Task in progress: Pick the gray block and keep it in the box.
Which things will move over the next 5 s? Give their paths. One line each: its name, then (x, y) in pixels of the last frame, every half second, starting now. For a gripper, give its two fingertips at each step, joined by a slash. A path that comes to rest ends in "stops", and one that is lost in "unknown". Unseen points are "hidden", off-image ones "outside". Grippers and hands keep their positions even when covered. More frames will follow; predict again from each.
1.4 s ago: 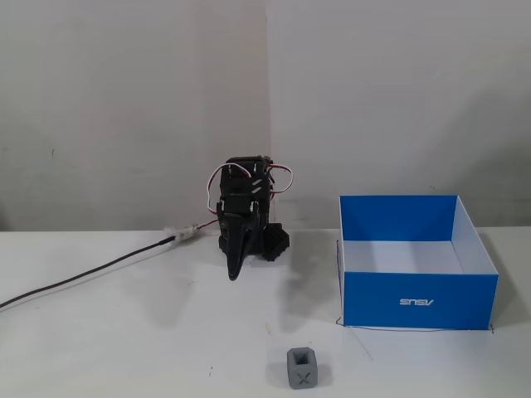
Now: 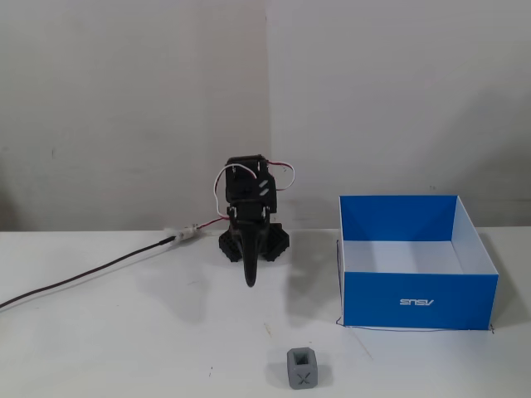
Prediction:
gray block: (302, 368) (302, 368) (302, 368) (302, 369) (304, 371) (287, 295) (386, 197) hidden hidden hidden hidden
gripper: (253, 283)/(253, 283) (262, 269)/(262, 269) (289, 313)/(292, 318) (298, 348)/(303, 362) (301, 364)/(303, 374) (286, 296)/(287, 300) (381, 201)/(390, 198) (402, 224)/(415, 222) (383, 224)/(383, 224) (267, 224)/(267, 223) (242, 257)/(242, 256)

